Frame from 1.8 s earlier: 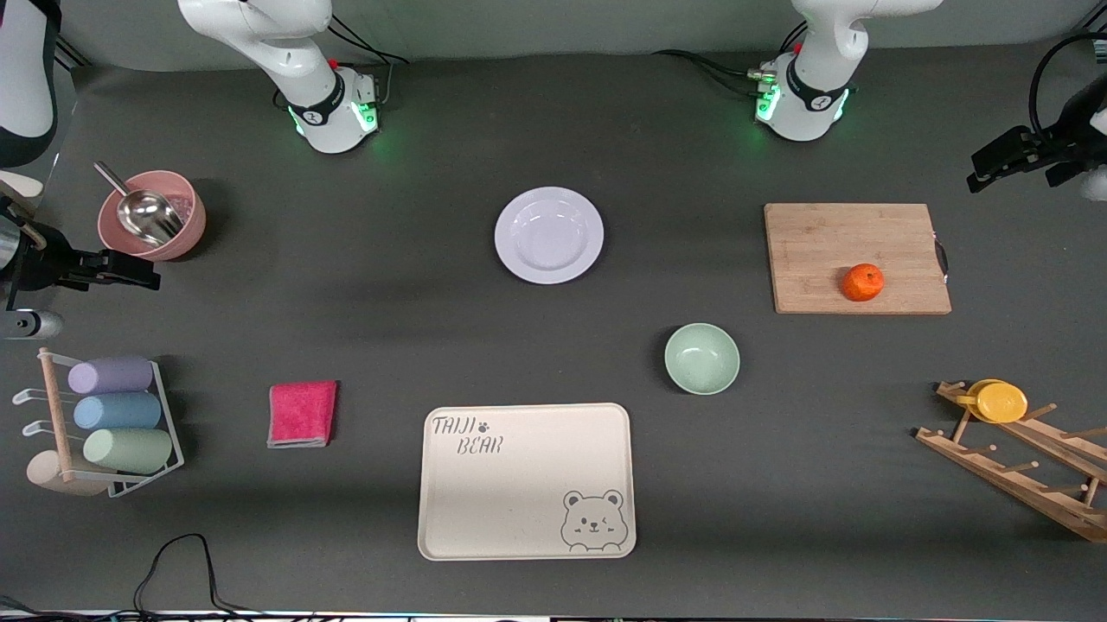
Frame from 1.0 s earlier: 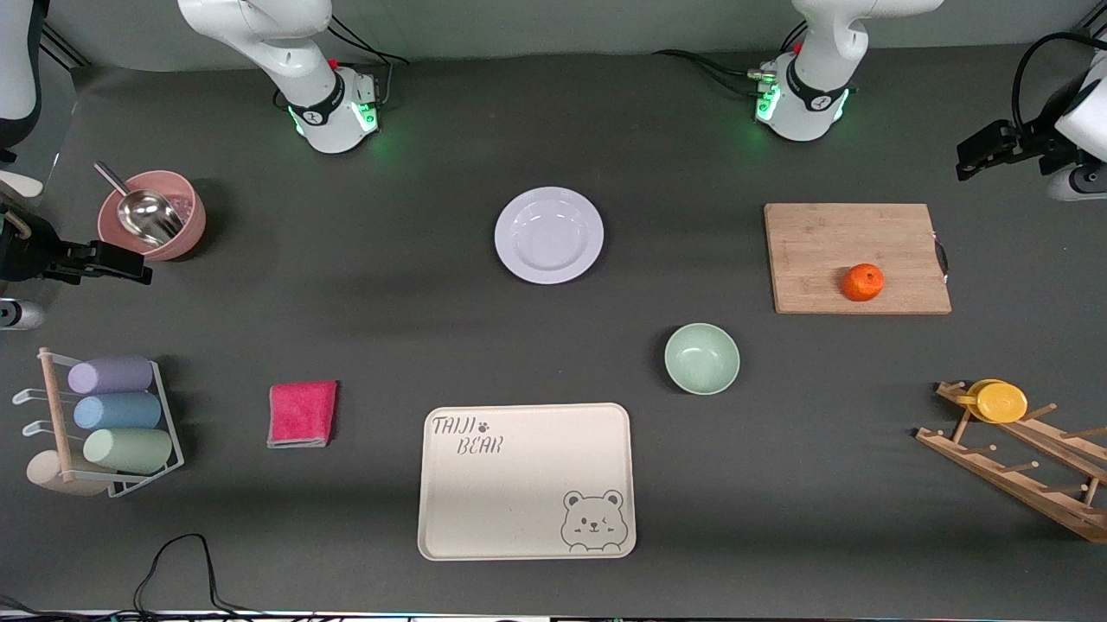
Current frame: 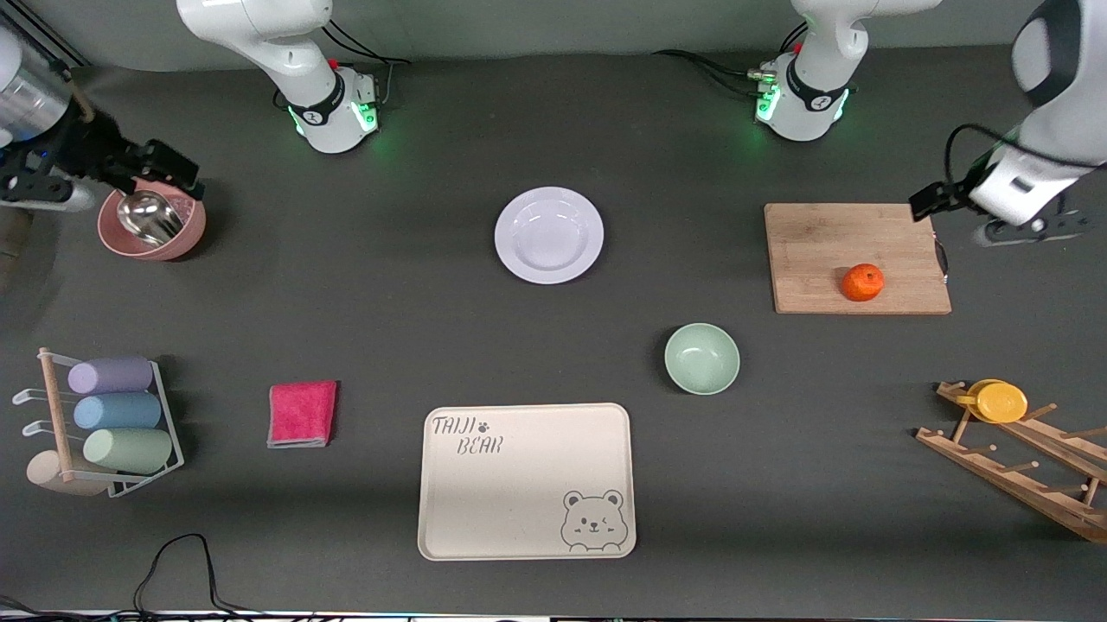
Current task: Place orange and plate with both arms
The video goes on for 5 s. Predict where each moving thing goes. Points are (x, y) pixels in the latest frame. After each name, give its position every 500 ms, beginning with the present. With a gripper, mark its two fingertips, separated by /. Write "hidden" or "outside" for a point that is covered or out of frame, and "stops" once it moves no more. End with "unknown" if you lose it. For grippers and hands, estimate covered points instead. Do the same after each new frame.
orange: (863, 282) (863, 282) (863, 282) (863, 282) (873, 282) (887, 282) (955, 225) (808, 231) (711, 236) (627, 240) (552, 244)
robot's left gripper: (914, 218)/(973, 211) (870, 263)/(921, 259) (853, 277)/(901, 273) (844, 281)/(889, 278) (849, 282)/(882, 280) (870, 278)/(906, 275) (934, 218)/(983, 215) (801, 223)/(848, 218) (618, 243)/(659, 236) (545, 250)/(580, 244) (530, 241)/(562, 236)
robot's right gripper: (138, 189)/(200, 194) (179, 152)/(239, 155) (227, 163)/(280, 159) (308, 191)/(345, 178) (364, 218)/(388, 197) (389, 239)/(400, 221) (406, 242)/(414, 228) (408, 242)/(416, 228) stops

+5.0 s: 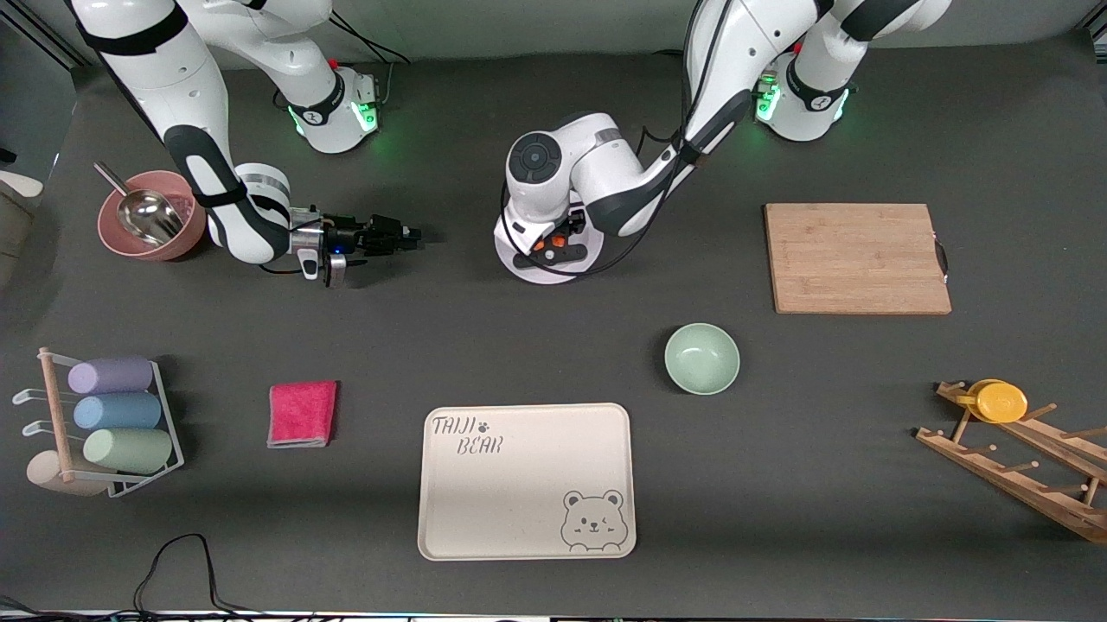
orange: (552, 244) (552, 244) (552, 244) (552, 244) (552, 244) (553, 248) (554, 255) (555, 262) (549, 290) (541, 350) (537, 433)
pale lavender plate: (548, 235) (548, 235) (548, 235) (548, 235) (548, 235) (549, 238) (549, 243) (550, 248) (544, 276) (537, 335) (533, 416)
robot's left gripper: (530, 240)/(562, 235) (532, 237)/(562, 233) (527, 241)/(569, 234) (597, 287)/(648, 274) (743, 309)/(803, 297) (914, 272)/(985, 265) (985, 241)/(1059, 232) (970, 242)/(1044, 235) (969, 239)/(1043, 232) stops
robot's right gripper: (417, 243)/(421, 234) (418, 244)/(422, 235) (418, 245)/(422, 236) (436, 251)/(440, 242) (476, 252)/(480, 243) (502, 252)/(506, 243) (509, 250)/(510, 248) (509, 259)/(509, 258) (489, 280)/(489, 279) (493, 345)/(493, 345) (475, 437)/(475, 436)

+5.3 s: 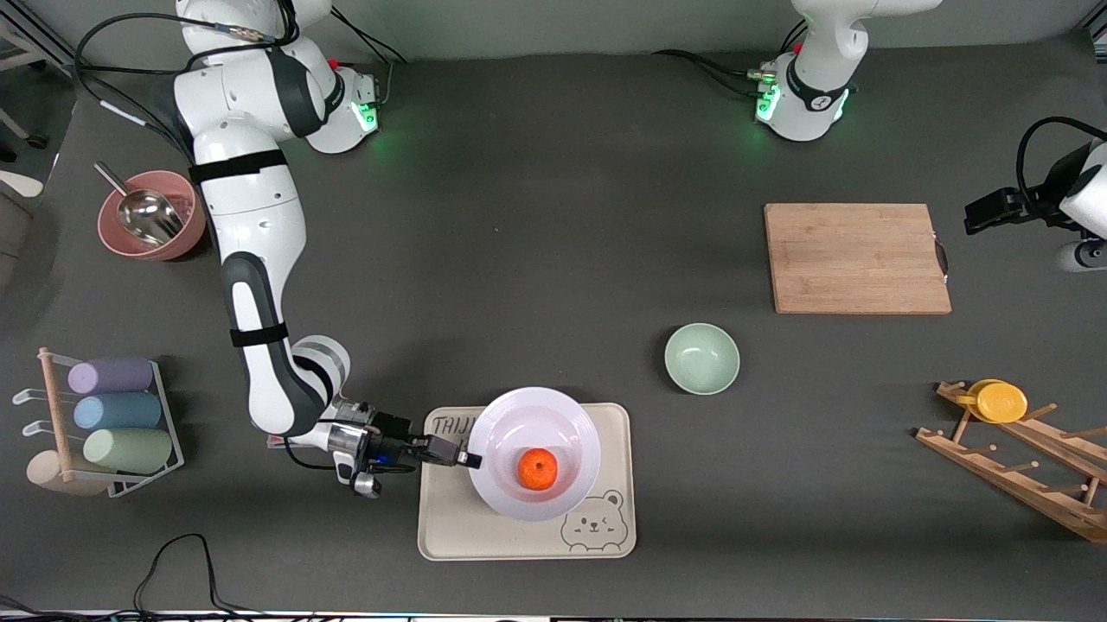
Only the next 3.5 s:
robot's left gripper: (971, 227)/(1045, 220) (971, 227)/(1046, 220) (974, 224)/(1048, 216) (974, 224)/(1048, 215) (976, 224)/(1050, 215) (977, 220)/(1052, 211) (982, 218)/(1056, 209) (993, 196)/(1069, 188)
robot's right gripper: (482, 463)/(482, 463) (478, 464)/(478, 464) (476, 460)/(479, 459) (441, 458)/(454, 456) (368, 431)/(395, 420) (230, 377)/(276, 358) (133, 302)/(196, 293) (120, 276)/(184, 272)

